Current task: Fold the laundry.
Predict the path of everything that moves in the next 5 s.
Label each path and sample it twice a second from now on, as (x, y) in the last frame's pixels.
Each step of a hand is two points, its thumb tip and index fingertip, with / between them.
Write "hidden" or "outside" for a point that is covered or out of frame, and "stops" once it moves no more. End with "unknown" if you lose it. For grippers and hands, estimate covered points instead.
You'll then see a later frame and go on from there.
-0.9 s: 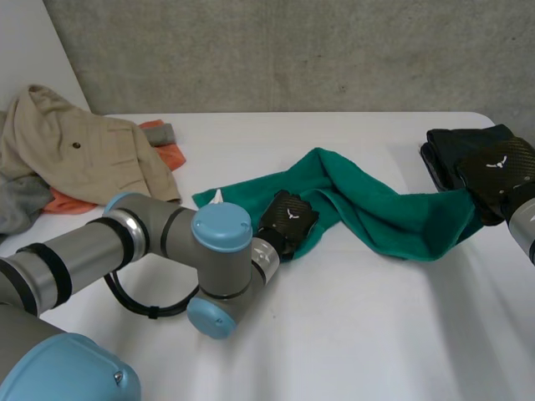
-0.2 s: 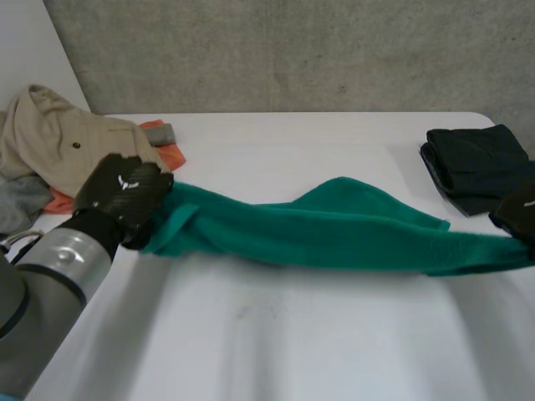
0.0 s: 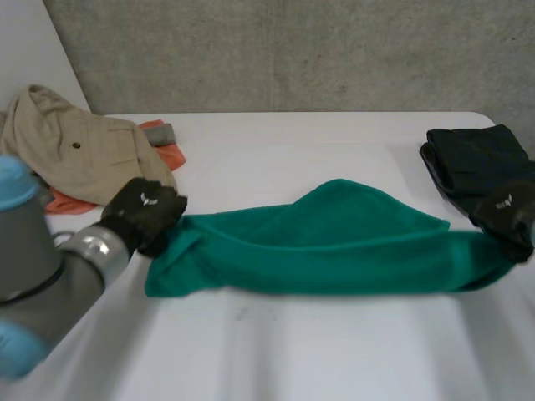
green towel: (331, 246) (303, 21) (324, 211) (313, 221) (313, 215) (312, 210) (310, 208) (310, 213) (312, 232) (317, 251) (323, 244)
left black robot hand: (170, 236)/(183, 211) outside (192, 227)/(206, 204) (189, 236)/(217, 183) (183, 236)/(200, 194) (177, 236)/(184, 204) (169, 234)/(171, 210) (158, 234)/(162, 211) (143, 248)/(154, 219) (139, 264)/(162, 221) (145, 292)/(164, 258)
right black robot hand: (497, 242)/(475, 224) outside (456, 226)/(443, 206) (461, 239)/(448, 212) (458, 243)/(446, 218) (456, 247)/(444, 224) (455, 249)/(443, 227) (459, 254)/(446, 232) (477, 273)/(460, 251) (487, 271)/(468, 251) (488, 260)/(468, 239)

